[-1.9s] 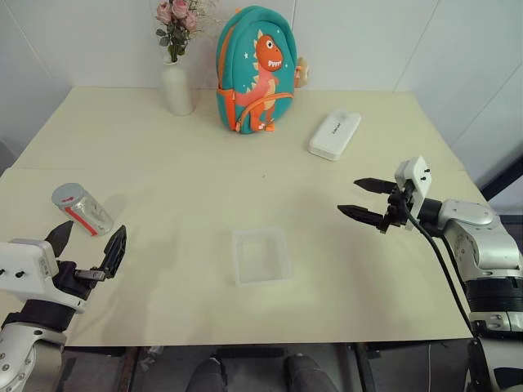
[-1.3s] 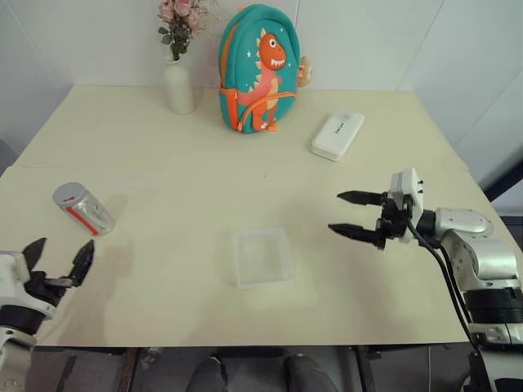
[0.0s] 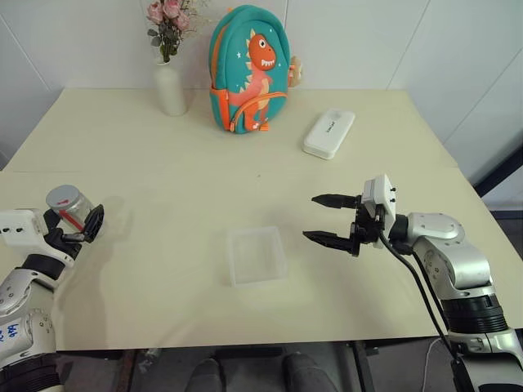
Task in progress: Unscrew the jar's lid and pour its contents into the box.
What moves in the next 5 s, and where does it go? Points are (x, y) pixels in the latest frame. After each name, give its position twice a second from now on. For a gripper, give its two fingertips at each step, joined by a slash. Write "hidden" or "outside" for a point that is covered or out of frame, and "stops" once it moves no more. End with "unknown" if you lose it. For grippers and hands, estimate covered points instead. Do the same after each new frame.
silver jar with red stripe: (79, 213) (82, 213) (87, 212) (158, 204) (229, 195) (258, 197) (262, 197) (263, 200) (263, 207) (264, 214) (264, 217)
gray round lid: (63, 198) (65, 196) (69, 196) (147, 185) (225, 174) (259, 175) (263, 175) (264, 178) (265, 184) (265, 191) (265, 195)
left gripper: (57, 207)/(101, 205) (61, 206)/(98, 204) (67, 206)/(97, 203) (149, 193)/(169, 199) (230, 180)/(241, 196) (264, 180)/(271, 201) (266, 181)/(272, 202) (267, 183)/(272, 205) (267, 189)/(273, 213) (268, 195)/(273, 221) (269, 198)/(274, 226)
right gripper: (311, 198)/(302, 233) (313, 198)/(303, 232) (314, 196)/(304, 229) (299, 173)/(279, 201) (284, 149)/(254, 172) (269, 148)/(238, 171) (262, 156)/(232, 181) (265, 150)/(236, 177) (257, 161)/(239, 190) (249, 172)/(242, 203) (245, 177)/(243, 211)

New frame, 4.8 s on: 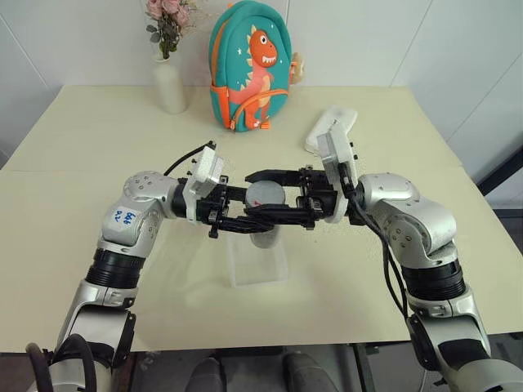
silver jar with red stripe: (265, 218) (266, 216) (268, 213) (268, 211) (260, 208) (259, 210) (263, 211) stops
gray round lid: (266, 195) (267, 193) (269, 190) (270, 189) (261, 185) (260, 188) (264, 189) stops
left gripper: (269, 199)/(274, 226) (270, 196)/(275, 224) (272, 194)/(276, 221) (272, 193)/(276, 219) (265, 190)/(271, 214) (264, 192)/(270, 216) (268, 193)/(273, 218) stops
right gripper: (244, 179)/(244, 211) (245, 172)/(240, 207) (247, 163)/(235, 202) (250, 159)/(236, 200) (274, 160)/(259, 201) (284, 162)/(269, 204) (267, 161)/(251, 203) (250, 159)/(232, 201) (255, 157)/(237, 197) (273, 161)/(255, 202) (285, 161)/(267, 202)

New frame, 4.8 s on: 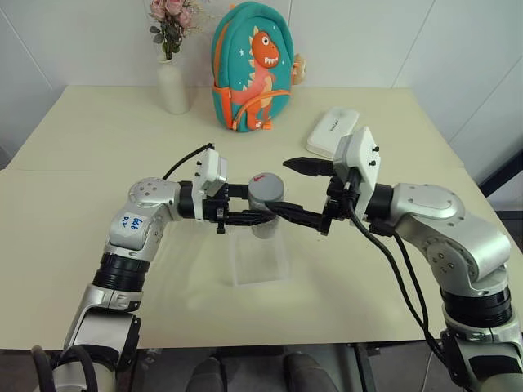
right gripper: (282, 163)/(265, 203) (288, 157)/(270, 199) (266, 159)/(246, 198) (261, 162)/(241, 200) (269, 165)/(249, 203) (278, 168)/(258, 206) (268, 169)/(250, 208) (264, 168)/(245, 207) (258, 170)/(245, 200) (255, 166)/(244, 195) (253, 160)/(244, 189)

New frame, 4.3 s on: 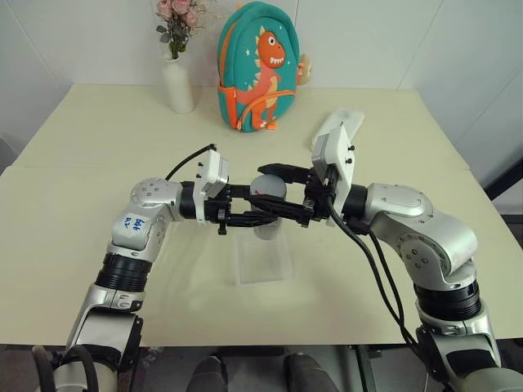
silver jar with red stripe: (267, 211) (266, 205) (264, 200) (263, 195) (262, 199) (261, 199) (262, 198) (263, 196) stops
gray round lid: (268, 189) (267, 182) (265, 175) (264, 170) (264, 177) (263, 176) (263, 174) (264, 172) stops
left gripper: (272, 192)/(278, 217) (271, 187)/(277, 212) (270, 181)/(276, 206) (268, 177)/(274, 202) (267, 183)/(272, 207) (267, 183)/(271, 206) (267, 181)/(272, 205) (268, 179)/(273, 203) stops
right gripper: (257, 169)/(244, 198) (254, 163)/(244, 192) (251, 156)/(244, 186) (248, 151)/(243, 182) (248, 158)/(245, 189) (247, 159)/(244, 190) (247, 157)/(244, 188) (247, 154)/(245, 185) (248, 154)/(247, 185) stops

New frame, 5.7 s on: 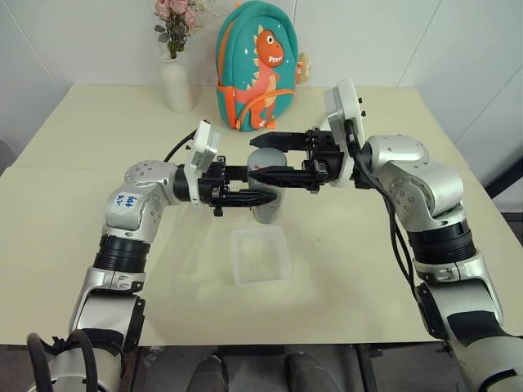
silver jar with red stripe: (266, 191) (267, 209) (266, 229) (246, 199) (226, 170) (218, 160) (225, 162) (241, 168) (257, 184) (272, 198) (273, 201)
gray round lid: (267, 163) (283, 141) (301, 111) (329, 158) (358, 206) (367, 235) (360, 247) stops
left gripper: (271, 173)/(277, 196) (272, 193)/(276, 216) (272, 215)/(274, 238) (251, 186)/(255, 208) (229, 157)/(237, 178) (221, 147)/(229, 168) (230, 148)/(235, 172) (250, 155)/(247, 182) (270, 180)/(261, 196) (285, 202)/(277, 206) (283, 208)/(279, 205)
right gripper: (249, 142)/(248, 173) (267, 118)/(261, 150) (286, 87)/(277, 120) (321, 138)/(307, 162) (356, 189)/(338, 203) (370, 220)/(348, 229) (365, 232)/(343, 251) (365, 236)/(345, 269) (360, 231)/(343, 264) (346, 224)/(331, 258) (340, 220)/(326, 253)

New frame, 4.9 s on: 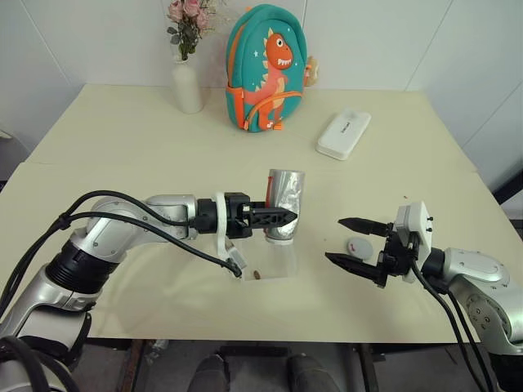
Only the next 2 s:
silver jar with red stripe: (284, 206) (229, 181) (200, 176) (200, 186) (199, 194)
left gripper: (297, 216)/(289, 211) (227, 178)/(240, 183) (186, 164)/(213, 175) (187, 169)/(215, 187) (183, 180)/(209, 201)
right gripper: (338, 221)/(324, 253) (344, 216)/(335, 251) (349, 211)/(341, 246) stops

